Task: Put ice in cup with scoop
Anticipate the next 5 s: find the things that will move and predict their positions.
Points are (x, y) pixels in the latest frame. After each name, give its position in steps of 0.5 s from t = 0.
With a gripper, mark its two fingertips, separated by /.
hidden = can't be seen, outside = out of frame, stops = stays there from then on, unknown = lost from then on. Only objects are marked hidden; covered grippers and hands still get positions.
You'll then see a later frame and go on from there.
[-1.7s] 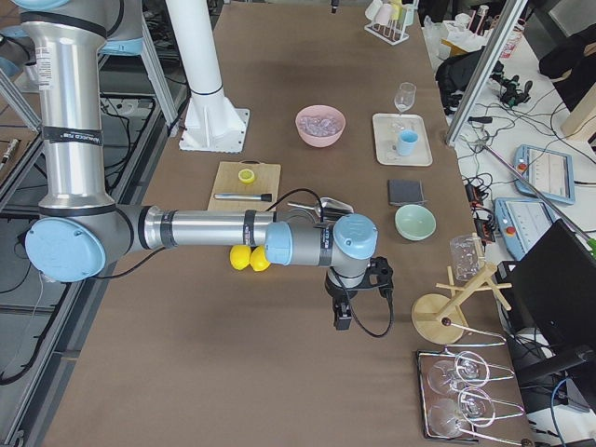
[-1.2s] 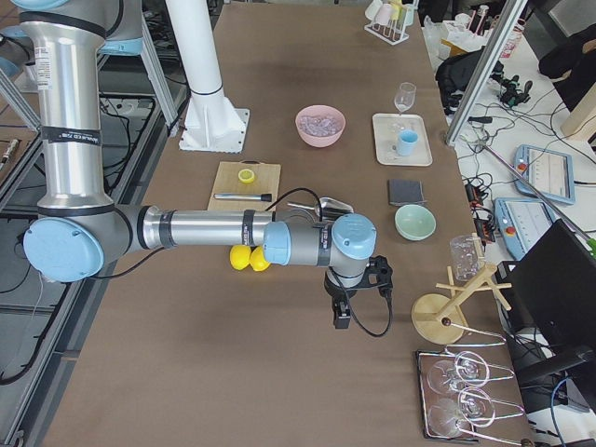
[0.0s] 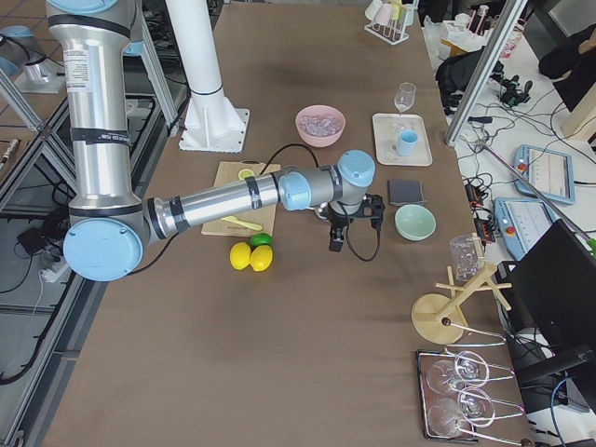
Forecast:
metal scoop: (329, 210) (329, 210) (329, 210) (329, 210) (329, 210) (329, 210) (329, 211) (333, 211) (344, 208) (355, 204) (361, 203)
robot's left gripper: outside outside outside/(335, 4) (341, 11)/(337, 16) (348, 36)/(337, 40) (344, 61)/(328, 65) (333, 78)/(315, 81) (331, 90)/(313, 92) (326, 90)/(307, 91) (318, 96)/(300, 97) (327, 103)/(309, 105)
robot's right gripper: (333, 222)/(332, 249) (328, 189)/(323, 212) (312, 187)/(305, 207) (299, 194)/(293, 213) (297, 198)/(291, 217) (301, 199)/(296, 217) (301, 206)/(299, 213) (303, 199)/(302, 203) (314, 196)/(314, 201) (323, 204)/(323, 209) (329, 202)/(329, 207)

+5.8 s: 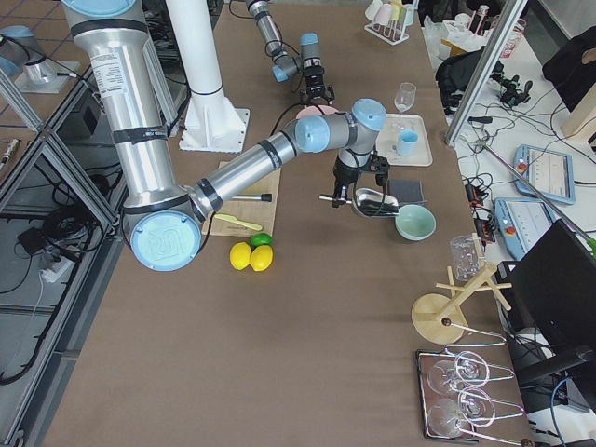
metal scoop: (369, 202) (371, 201) (372, 199) (375, 194) (379, 180) (384, 166) (370, 150) (352, 138) (341, 131) (331, 126) (329, 127)
robot's left gripper: (330, 111)/(311, 114) (333, 115)/(314, 118) (334, 117)/(315, 121) (332, 119)/(313, 122) (324, 123)/(305, 124) stops
robot's right gripper: (334, 201)/(334, 206) (336, 205)/(337, 211) (337, 202)/(337, 208) (340, 195)/(341, 201) (342, 193)/(343, 198) (351, 172)/(352, 177) (339, 157)/(343, 161) (329, 154)/(334, 156) (317, 149)/(324, 150) (320, 139)/(327, 140) (324, 135)/(330, 137)

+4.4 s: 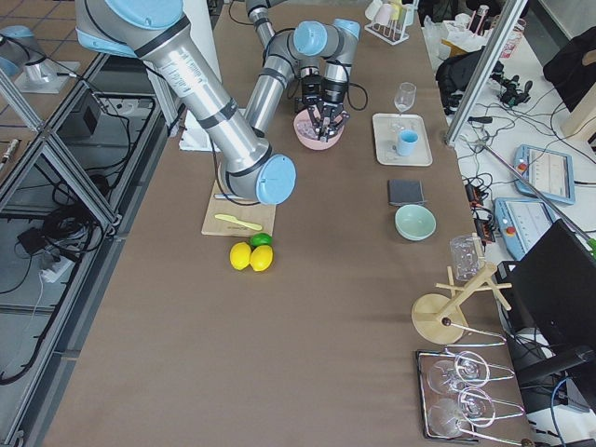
metal scoop: (332, 126) (329, 127) (327, 128) (325, 128) stops

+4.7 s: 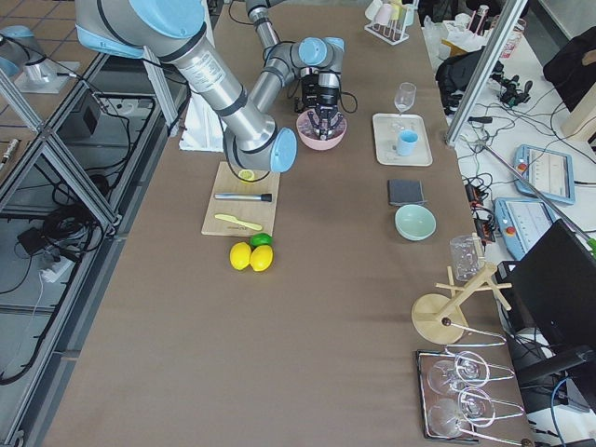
metal scoop: (321, 128) (321, 126) (321, 125) (320, 124) (319, 123) (319, 121) (325, 116) (330, 112) (339, 111) (359, 126) (380, 141)
robot's right gripper: (320, 140)/(325, 141) (319, 145)/(325, 146) (316, 145)/(322, 145) (312, 147)/(317, 148) (311, 146)/(317, 147) (310, 142)/(316, 142) (311, 136)/(316, 137) (314, 127)/(319, 128) (322, 134)/(327, 135) (339, 148)/(343, 152) (356, 150)/(359, 154)

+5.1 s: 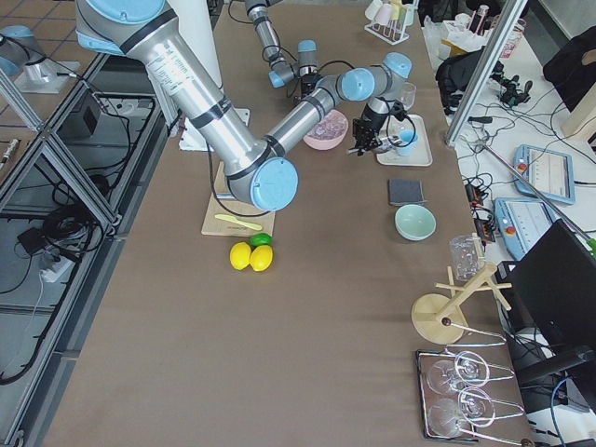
metal scoop: (384, 144) (386, 140) (387, 136) (382, 132) (381, 131) (384, 131) (386, 130) (389, 129) (393, 127) (398, 127) (402, 127)
robot's left gripper: (323, 120)/(304, 122) (323, 119)/(304, 120) (323, 118)/(303, 119) (329, 107)/(310, 107) (340, 96)/(321, 96) (348, 90)/(331, 91) (351, 89)/(333, 92) (355, 84)/(339, 87) (365, 62)/(352, 66) (363, 41)/(356, 49) (360, 21)/(356, 30)
robot's right gripper: (357, 148)/(361, 152) (362, 141)/(365, 144) (364, 137)/(367, 141) (357, 132)/(360, 136) (356, 132)/(360, 135) (361, 132)/(365, 135) (366, 130)/(369, 134) (369, 128)/(372, 132) (372, 125)/(376, 128) (375, 122)/(379, 125) (382, 123)/(386, 126)

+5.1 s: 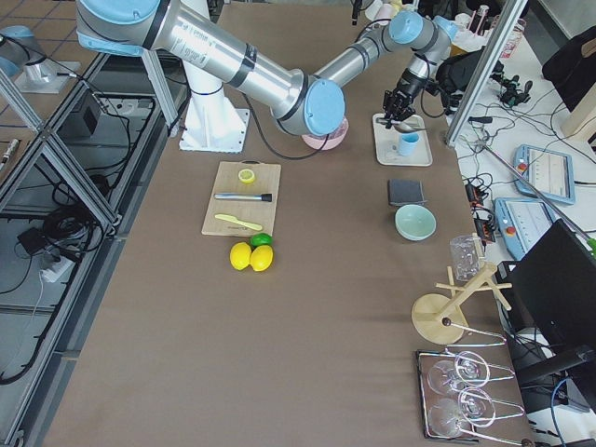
metal scoop: (403, 127) (397, 140) (378, 158) (357, 178) (337, 197) (334, 202) stops
robot's left gripper: (358, 17)/(355, 26) (343, 1)/(341, 9) outside/(339, 0) stops
robot's right gripper: (382, 125)/(386, 128) (364, 141)/(366, 145) (332, 171)/(333, 175) (315, 189)/(315, 194) (306, 194)/(306, 198) (303, 198)/(303, 202) (309, 191)/(308, 205) (341, 184)/(341, 205) (361, 216)/(368, 240) (346, 281)/(353, 314) (333, 299)/(341, 333)

